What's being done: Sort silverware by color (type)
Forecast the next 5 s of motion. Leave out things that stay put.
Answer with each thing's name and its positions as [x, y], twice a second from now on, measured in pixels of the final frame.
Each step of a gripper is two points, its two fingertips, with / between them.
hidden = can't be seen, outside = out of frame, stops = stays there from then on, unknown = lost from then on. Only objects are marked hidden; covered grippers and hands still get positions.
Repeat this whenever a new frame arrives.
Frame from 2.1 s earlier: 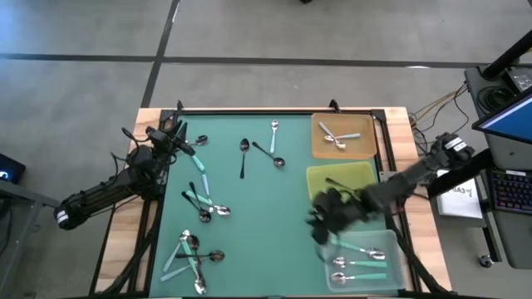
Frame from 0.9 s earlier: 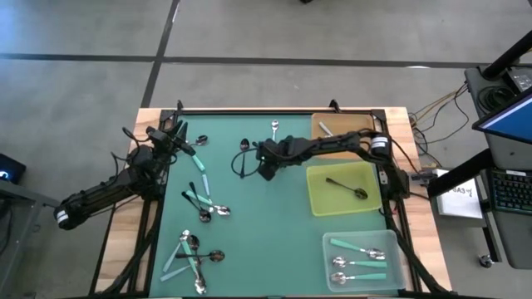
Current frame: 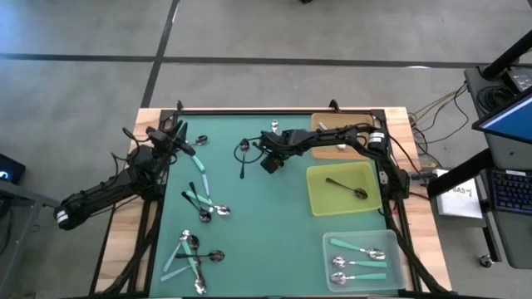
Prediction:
black spoon: [269, 154] [273, 159] [277, 163] [277, 163] [282, 159] [317, 177] [335, 184] [334, 187] [331, 191] stops
robot's right gripper: [277, 160]/[281, 155] [288, 167]/[292, 162] [278, 164]/[282, 159] [281, 165]/[282, 164] [284, 164]/[284, 164] [319, 180]/[319, 180] [348, 185]/[348, 185] [331, 189]/[333, 185] [296, 163]/[300, 160] [276, 144]/[281, 142] [272, 142]/[276, 141]

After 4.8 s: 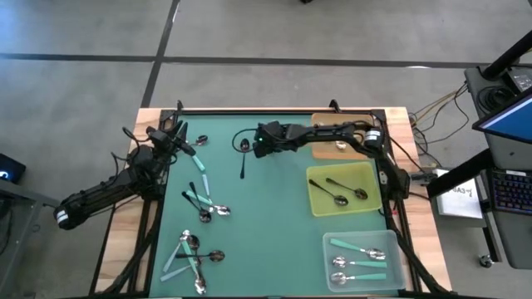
robot's left gripper: [184, 121]/[187, 123] [184, 121]/[187, 123] [184, 121]/[187, 123] [184, 121]/[187, 123] [184, 121]/[187, 123] [184, 121]/[187, 123] [184, 121]/[187, 123] [183, 121]/[187, 122] [206, 140]/[208, 142] [217, 147]/[219, 148] [238, 149]/[240, 151]
robot's right gripper: [270, 143]/[275, 142] [274, 144]/[277, 142] [286, 136]/[287, 135] [337, 127]/[338, 126] [342, 140]/[345, 138] [330, 139]/[336, 136] [321, 138]/[325, 134] [322, 145]/[327, 141] [320, 144]/[323, 140] [321, 146]/[324, 142] [327, 150]/[331, 146]

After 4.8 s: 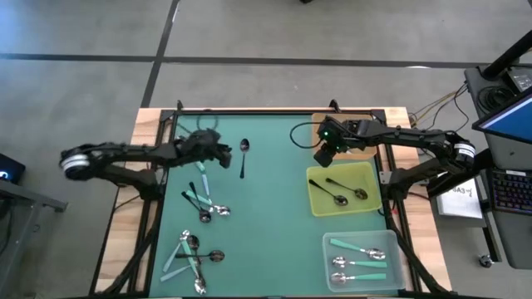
black spoon: [244, 158] [244, 158] [243, 158] [253, 160] [270, 147] [282, 142] [294, 145] [298, 144] hidden hidden hidden
robot's left gripper: [230, 147]/[232, 149] [243, 155]/[246, 157] [241, 160]/[242, 161] [257, 163]/[257, 163] [277, 148]/[277, 148] [285, 140]/[285, 140] [296, 144]/[296, 144] [299, 146]/[299, 146] [303, 158]/[304, 160] [282, 169]/[283, 172] [243, 169]/[245, 171]
robot's right gripper: [323, 148]/[327, 143] [328, 150]/[331, 146] [328, 150]/[331, 146] [326, 150]/[329, 146] [308, 156]/[311, 152] [296, 143]/[297, 140] [294, 140]/[298, 137] [299, 135]/[300, 135] [306, 135]/[307, 134] [337, 163]/[337, 163] [347, 170]/[348, 169]

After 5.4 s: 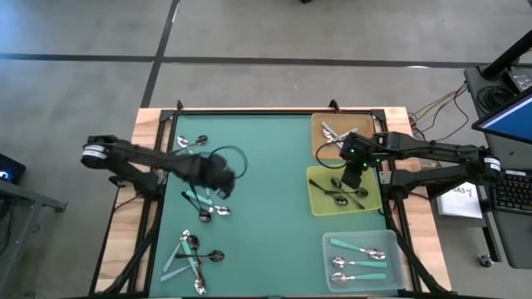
black spoon: [198, 201] hidden hidden hidden [195, 203] hidden [197, 203] [197, 203] [197, 203] [202, 197] [213, 183]
green-handled spoon: [209, 203] [209, 203] [209, 203] [209, 207] [209, 208] [208, 206] [198, 189] stops
robot's left gripper: [214, 179]/[216, 181] [193, 196]/[196, 197] [201, 200]/[203, 200] [201, 201]/[204, 202] [197, 208]/[200, 209] [194, 210]/[197, 210] [197, 209]/[200, 209] [200, 206]/[203, 206] [200, 206]/[203, 206] [203, 204]/[203, 204] [224, 190]/[224, 190]
robot's right gripper: [345, 171]/[347, 166] [340, 170]/[343, 164] [340, 170]/[343, 164] [340, 170]/[343, 164] [340, 170]/[342, 164] [339, 170]/[342, 163] [338, 169]/[341, 163] [338, 169]/[341, 163] [338, 169]/[341, 163] [338, 169]/[340, 163] [325, 170]/[328, 164]

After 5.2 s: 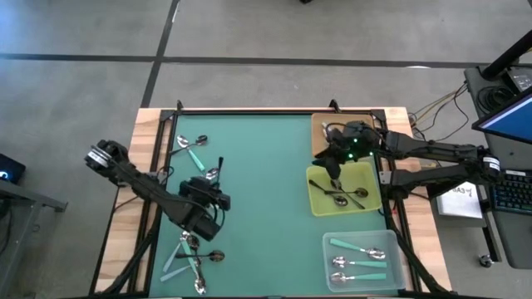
black spoon: [218, 178] [213, 169] [224, 171] [250, 175] [267, 174] [274, 171] [288, 165] [306, 167] [322, 177] [337, 187] [342, 190]
robot's left gripper: [218, 183]/[218, 183] [215, 170]/[215, 170] [226, 174]/[226, 174] [251, 182]/[251, 182] [269, 176]/[269, 176] [275, 177]/[275, 177] [278, 174]/[280, 175] [262, 169]/[264, 171] [233, 185]/[235, 186] [204, 201]/[206, 202] [196, 191]/[198, 192]
robot's right gripper: [313, 163]/[315, 158] [306, 168]/[308, 163] [285, 168]/[286, 164] [273, 174]/[273, 170] [272, 171]/[272, 167] [271, 166]/[272, 162] [277, 156]/[277, 156] [323, 170]/[323, 170] [341, 181]/[341, 181] [341, 184]/[342, 180] [343, 186]/[346, 179]

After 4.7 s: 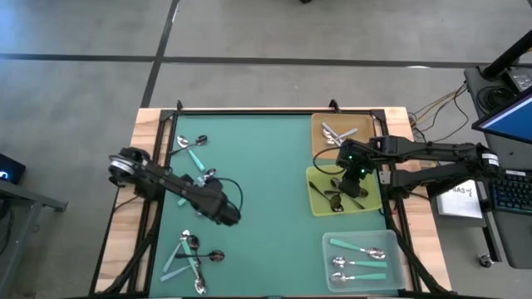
green-handled spoon: [197, 187] [198, 186] [200, 186] [202, 186] [210, 181] [230, 170] [250, 160] [262, 158] [272, 158] [286, 166] [305, 186]
robot's left gripper: [195, 194]/[196, 195] [192, 188]/[194, 190] [196, 187]/[198, 189] [197, 187]/[201, 189] [203, 179]/[205, 179] [208, 153]/[210, 153] [251, 163]/[253, 163] [272, 164]/[273, 165] [282, 161]/[283, 162] [282, 161]/[284, 162] [282, 161]/[287, 166]
robot's right gripper: [341, 185]/[343, 179] [347, 187]/[350, 180] [346, 176]/[349, 168] [342, 162]/[345, 154] [343, 159]/[346, 152] [342, 165]/[346, 158] [298, 167]/[299, 162] [286, 177]/[287, 170] [280, 177]/[281, 169] [279, 174]/[280, 171] [292, 171]/[292, 169]

